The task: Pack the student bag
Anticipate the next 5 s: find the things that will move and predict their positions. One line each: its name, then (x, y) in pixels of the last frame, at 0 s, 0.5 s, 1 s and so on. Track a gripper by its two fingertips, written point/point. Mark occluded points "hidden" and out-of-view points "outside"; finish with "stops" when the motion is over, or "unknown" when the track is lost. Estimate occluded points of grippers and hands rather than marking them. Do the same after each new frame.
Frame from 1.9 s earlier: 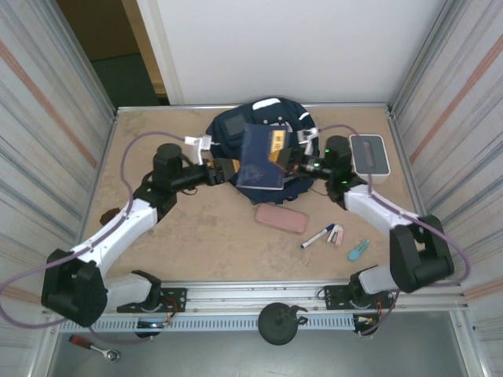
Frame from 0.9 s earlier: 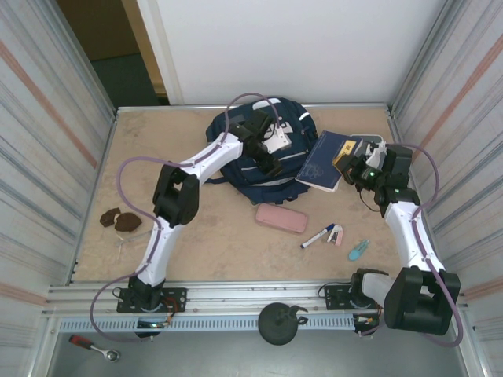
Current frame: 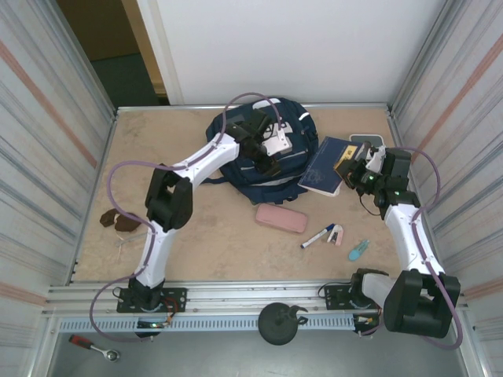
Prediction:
dark blue book with yellow label: (331, 166) (329, 168) (326, 171) (321, 172) (312, 171) (297, 157) hidden hidden hidden hidden hidden
navy blue backpack: (264, 150) (264, 150) (264, 150) (264, 150) (263, 149) (263, 149) (262, 148) (262, 148) (263, 149) (264, 150) (253, 149)
robot's left gripper: (271, 160)/(276, 170) (268, 157)/(275, 174) (271, 162)/(278, 182) (274, 166)/(276, 170) (269, 133)/(270, 134) (269, 127)/(269, 128) (268, 123)/(269, 124) (267, 121)/(268, 122) (267, 124)/(269, 126) (220, 132)/(239, 136) (224, 174)/(235, 168)
robot's right gripper: (336, 166)/(336, 168) (334, 169)/(335, 170) (330, 170)/(331, 172) (330, 173)/(331, 174) (326, 171)/(326, 173) (301, 159)/(302, 160) (281, 134)/(281, 136) (272, 129)/(275, 137) (308, 139)/(315, 148) (316, 161)/(331, 176) (299, 161)/(306, 170)

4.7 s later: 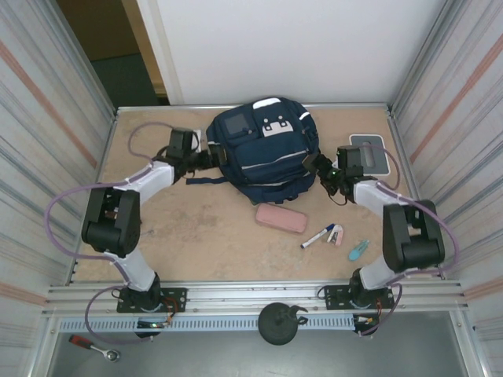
navy blue backpack: (265, 150) (244, 148) (224, 145) (204, 143) (217, 143) (225, 144) (227, 146) (228, 149) (226, 151) (215, 150) (237, 138)
dark green case: hidden hidden hidden (270, 182) (270, 185) (276, 189) (292, 197) (306, 203) stops
robot's left gripper: (206, 160)/(223, 156) (230, 173)/(237, 169) (217, 166)/(218, 166) (203, 176)/(203, 175) (212, 171)/(212, 171) (213, 171)/(214, 171) (197, 168)/(198, 167) (200, 168)/(201, 167) (202, 173)/(203, 172) (203, 181)/(204, 180) (259, 170)/(268, 168)
robot's right gripper: (306, 163)/(320, 179) (299, 156)/(302, 161) (283, 143)/(284, 144) (250, 132)/(257, 137) (264, 161)/(276, 166) (279, 179)/(291, 185) (299, 191)/(312, 198) (313, 196)/(328, 204) (289, 170)/(306, 176) (254, 149)/(265, 155) (274, 122)/(288, 130)

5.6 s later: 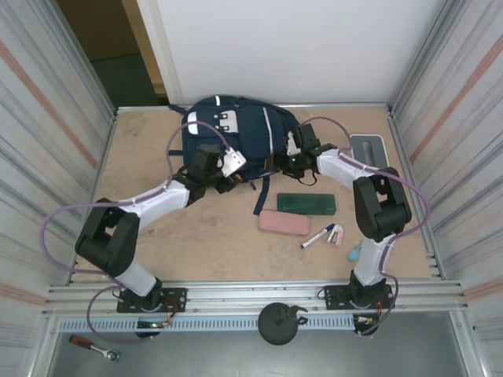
robot's left gripper: (227, 163)/(238, 177) (223, 181)/(226, 188) (227, 179)/(227, 179) (226, 174)/(226, 175) (227, 175)/(227, 175) (227, 174)/(227, 175) (226, 174)/(226, 174) (223, 175)/(223, 175) (224, 174)/(230, 184) (256, 167)/(259, 182) (262, 171)/(264, 179)
robot's right gripper: (268, 167)/(281, 171) (278, 179)/(290, 184) (269, 177)/(282, 175) (252, 181)/(264, 175) (250, 181)/(261, 176) (251, 173)/(257, 171) (256, 173)/(257, 173) (281, 170)/(281, 170) (279, 176)/(280, 176) (276, 178)/(276, 178) (276, 180)/(277, 180)

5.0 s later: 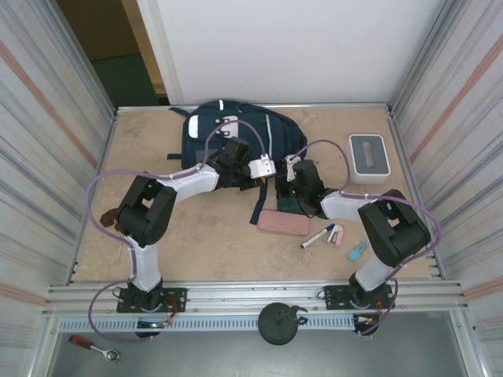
navy blue backpack: (240, 143) (238, 144) (226, 144) (225, 146) (223, 146) (219, 147) (215, 147) (211, 148) stops
robot's left gripper: (262, 171)/(264, 179) (258, 175)/(258, 175) (233, 177)/(233, 178) (247, 177)/(251, 190) (263, 176)/(265, 187) (255, 181)/(255, 181) (225, 177)/(229, 186) (246, 172)/(250, 184) (246, 181)/(247, 184) stops
robot's right gripper: (276, 180)/(277, 180) (284, 177)/(284, 177) (283, 176)/(283, 175) (275, 180)/(275, 180) (276, 180)/(276, 180) (284, 178)/(285, 178) (281, 172)/(281, 172) (280, 172)/(284, 172) (270, 166)/(280, 165) (261, 165)/(269, 165) (260, 172)/(266, 171)

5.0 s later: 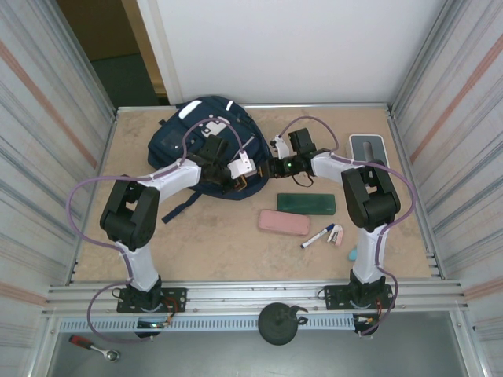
robot's right gripper: (260, 172)/(266, 171) (262, 172)/(264, 172) (264, 174)/(265, 174) (264, 175)/(270, 174) (260, 168)/(268, 166) (258, 170)/(265, 169) (262, 170)/(264, 170) (269, 170)/(270, 170) (276, 170)/(276, 170) (273, 167)/(273, 167) (271, 169)/(271, 169)

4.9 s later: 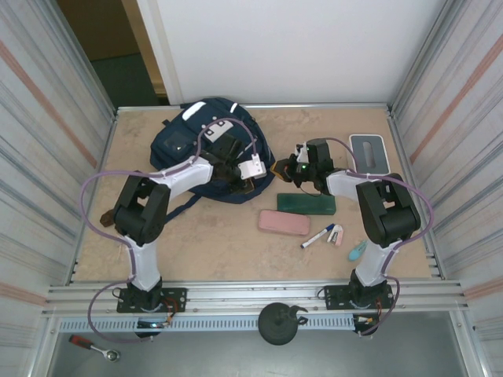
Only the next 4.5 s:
robot's left gripper: (250, 180)/(252, 187) (249, 183)/(249, 184) (246, 182)/(246, 183) (246, 183)/(246, 183) (246, 184)/(246, 184) (245, 185)/(245, 185) (236, 184)/(236, 184) (236, 180)/(239, 192) (247, 180)/(249, 188) (245, 181)/(245, 182)
robot's right gripper: (272, 169)/(272, 169) (273, 177)/(275, 179) (269, 182)/(278, 178) (261, 174)/(270, 169) (261, 176)/(265, 173) (262, 177)/(262, 176) (268, 172)/(268, 172) (263, 176)/(263, 176) (261, 183)/(261, 183) (265, 176)/(266, 176)

